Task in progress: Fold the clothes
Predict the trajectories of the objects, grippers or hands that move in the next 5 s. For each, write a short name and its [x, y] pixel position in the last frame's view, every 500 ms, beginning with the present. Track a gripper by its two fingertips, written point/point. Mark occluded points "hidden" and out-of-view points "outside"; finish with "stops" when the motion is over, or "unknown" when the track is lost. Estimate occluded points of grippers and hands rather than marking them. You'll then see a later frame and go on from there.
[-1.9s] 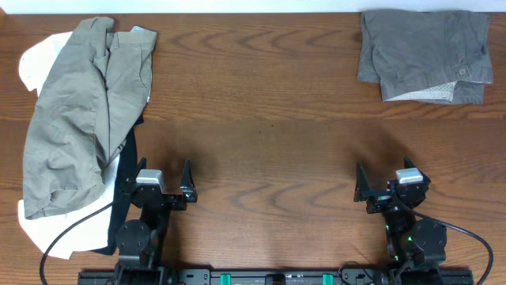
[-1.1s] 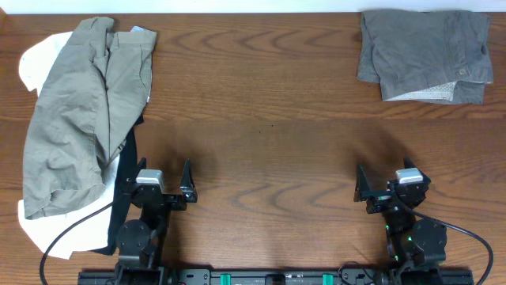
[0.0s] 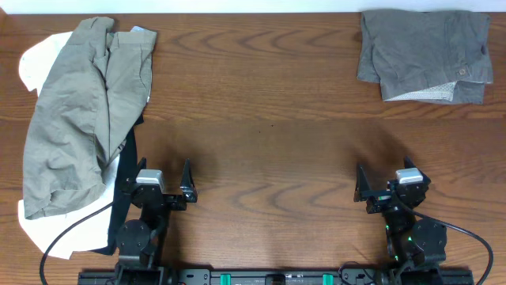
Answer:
olive khaki shorts: [85, 115] [85, 115] [85, 115] [85, 115] [85, 115] [85, 115] [85, 115] [85, 114] [89, 110] [113, 104] [195, 93]
robot's left gripper: [149, 159]/[189, 161] [149, 159]/[189, 161] [149, 159]/[190, 162] [127, 131]/[174, 130] [122, 91]/[168, 89] [104, 63]/[149, 56] [60, 79]/[99, 65] [86, 96]/[109, 90] [80, 74]/[82, 73] [105, 47]/[107, 46] [188, 25]/[189, 25]
robot's right gripper: [358, 164]/[402, 157] [359, 162]/[404, 155] [355, 159]/[399, 148] [338, 114]/[379, 91] [314, 88]/[345, 66] [311, 93]/[340, 71] [310, 95]/[339, 74] [313, 98]/[336, 82] [313, 91]/[334, 76] stops

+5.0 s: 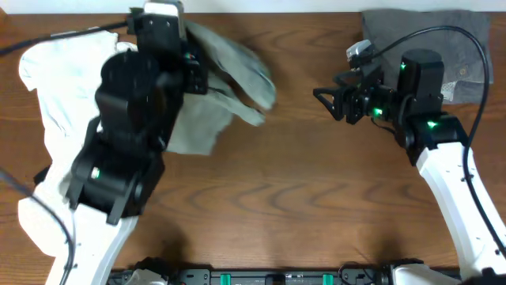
olive khaki shorts: [195, 93] [236, 133] [247, 147] [245, 142] [242, 137] [241, 134] [241, 133] [241, 133] [241, 132] [240, 109] [240, 105]
robot's left gripper: [188, 25]/[189, 25] [202, 41]/[204, 41] [245, 50]/[246, 50] [218, 53]/[247, 56] [250, 68]/[279, 81] [268, 100]/[291, 106] [263, 106]/[285, 108] [264, 108]/[286, 110] [277, 97]/[278, 97] [261, 36]/[261, 36] [261, 39]/[262, 39]
robot's right gripper: [314, 91]/[331, 78] [328, 100]/[350, 83] [327, 106]/[347, 94] [326, 105]/[349, 95] [335, 101]/[360, 95] [345, 103]/[370, 101] [346, 103]/[372, 101] [346, 103]/[372, 101] [346, 103]/[371, 103] [309, 134]/[328, 133] [307, 147]/[327, 145]

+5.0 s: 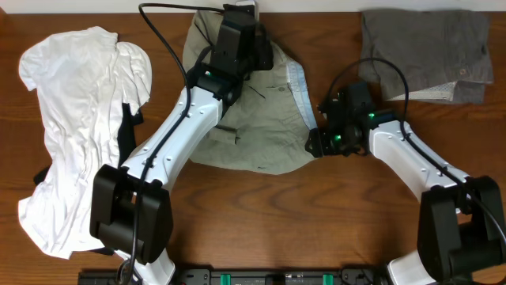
olive khaki shorts: [240, 105] [240, 105] [237, 84] [223, 85] [246, 121] [223, 133] [193, 146] [193, 146] [193, 146] [194, 145] [196, 144]
robot's left gripper: [261, 39]/[262, 39] [260, 41]/[261, 41] outside outside [97, 39]/[99, 39] [152, 26]/[153, 26] [184, 34]/[185, 34] stops
robot's right gripper: [307, 147]/[327, 145] [315, 147]/[316, 146] [344, 92]/[344, 92] [384, 47]/[384, 47] [441, 91]/[441, 91] [430, 61]/[430, 61] [351, 39]/[362, 37] [267, 59]/[282, 58] [246, 76]/[263, 77] [244, 83]/[252, 84] [254, 86]/[254, 86]

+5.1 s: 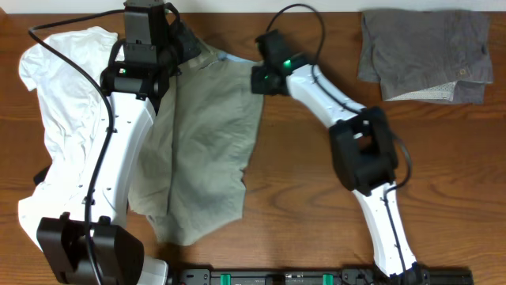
olive khaki shorts: [197, 143] [231, 124] [266, 103] [286, 115] [274, 121] [269, 124] stops
robot's left gripper: [184, 34]/[185, 33] [168, 14]/[169, 13] [134, 26]/[135, 26] [157, 33]/[158, 33] [193, 38]/[194, 38] [211, 44]/[213, 43] [188, 48]/[218, 38] [167, 97]/[202, 87] [147, 140]/[172, 130] [157, 164]/[176, 156] [163, 167]/[163, 167]
robot's right gripper: [262, 83]/[262, 83] [312, 30]/[312, 30] [395, 47]/[395, 47] [442, 64]/[442, 64] [348, 28]/[348, 28] [318, 35]/[318, 35] [308, 36]/[338, 34] [310, 65]/[348, 61] [315, 73]/[340, 70] stops

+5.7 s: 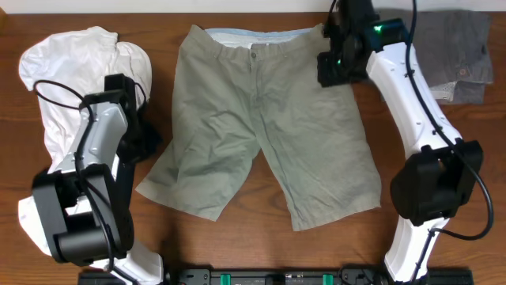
olive khaki shorts: [266, 125] [266, 125] [266, 125] [271, 124] [277, 123] [281, 123] [272, 127] [252, 141] [249, 146] [247, 146] [244, 141]
robot's left gripper: [150, 155]/[150, 154] [131, 120]/[155, 107] [130, 102]/[159, 90] [130, 92]/[160, 83] [160, 79]/[193, 77] [177, 85]/[194, 84] [180, 98]/[180, 98] [154, 116]/[155, 116] [141, 130]/[162, 125] [125, 112]/[157, 103] [122, 107]/[159, 96]
robot's right gripper: [319, 80]/[331, 79] [311, 117]/[311, 117] [305, 140]/[305, 140] [324, 137]/[324, 137] [337, 123]/[342, 124] [318, 81]/[336, 78] [321, 83]/[341, 81] [308, 101]/[325, 99] [299, 127]/[317, 125] [310, 141]/[330, 141] [309, 127]/[330, 127]

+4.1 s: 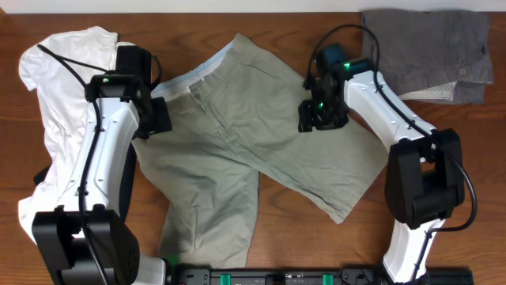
olive khaki shorts: [249, 146] [247, 146] [243, 140] [250, 119] [253, 112] [253, 112] [253, 112] [253, 112] [258, 108] [263, 105] [263, 105]
robot's left gripper: [138, 130]/[161, 125] [123, 111]/[158, 100] [122, 107]/[159, 96] [121, 99]/[158, 88] [120, 99]/[159, 88] [120, 99]/[159, 88] [119, 94]/[159, 85] [119, 94]/[159, 85] [119, 94]/[159, 85] [121, 94]/[160, 89] [155, 94]/[185, 99]
robot's right gripper: [301, 132]/[319, 130] [311, 141]/[332, 141] [306, 118]/[328, 119] [303, 70]/[328, 73] [297, 73]/[329, 72] [292, 108]/[325, 103] [277, 160]/[301, 153] [286, 176]/[302, 172] [316, 156]/[316, 156] [312, 119]/[342, 113] [308, 115]/[337, 109]

